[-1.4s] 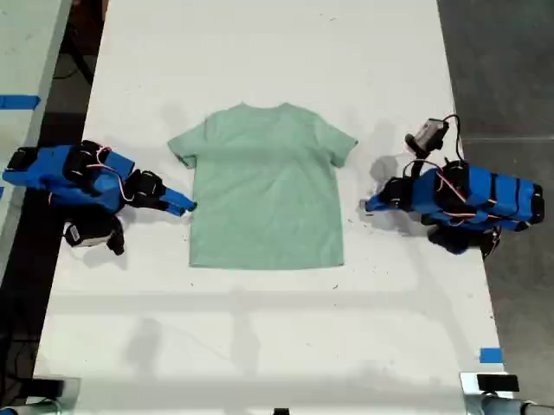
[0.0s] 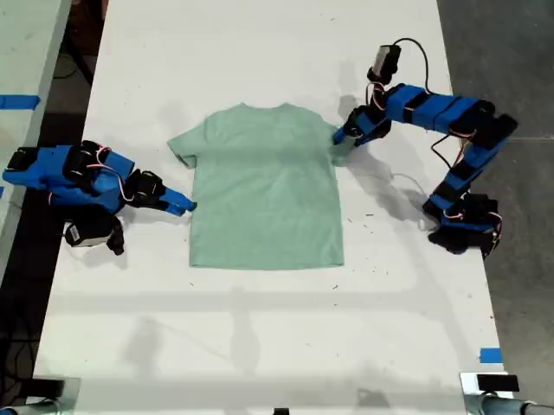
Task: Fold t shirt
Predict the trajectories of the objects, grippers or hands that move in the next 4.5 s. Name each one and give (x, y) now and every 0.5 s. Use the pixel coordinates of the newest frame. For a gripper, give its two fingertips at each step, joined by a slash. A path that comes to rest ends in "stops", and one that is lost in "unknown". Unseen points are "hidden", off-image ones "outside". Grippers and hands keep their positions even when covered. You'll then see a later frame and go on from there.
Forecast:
robot's right gripper: (355, 138)/(367, 142) (346, 123)/(347, 123) (293, 149)/(294, 148) (294, 140)/(306, 138) (349, 178)/(350, 178) (362, 197)/(363, 198) stops

